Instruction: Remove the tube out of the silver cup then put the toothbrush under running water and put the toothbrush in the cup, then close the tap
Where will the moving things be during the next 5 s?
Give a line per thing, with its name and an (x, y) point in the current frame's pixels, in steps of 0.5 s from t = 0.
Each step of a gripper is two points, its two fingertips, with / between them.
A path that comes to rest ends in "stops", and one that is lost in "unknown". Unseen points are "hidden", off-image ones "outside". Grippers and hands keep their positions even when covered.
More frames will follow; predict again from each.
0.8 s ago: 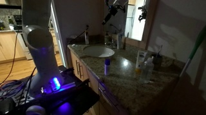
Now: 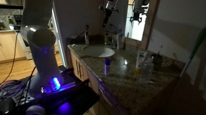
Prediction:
gripper: (104, 27)/(103, 26) (107, 32)/(104, 30) (108, 32)/(106, 30) (109, 35)/(106, 33) (111, 37)/(108, 35) (112, 37)/(109, 35) (112, 37)/(109, 36) (111, 37)/(110, 37) (111, 38)/(110, 37) (109, 40)/(108, 39) (109, 41)/(107, 40)

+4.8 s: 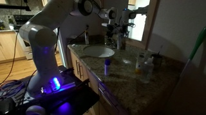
gripper: (109, 40)/(108, 40) (107, 44)/(105, 43) (107, 39)/(104, 38) (107, 37)/(104, 35) (109, 40)/(106, 38) (109, 41)/(107, 40) stops

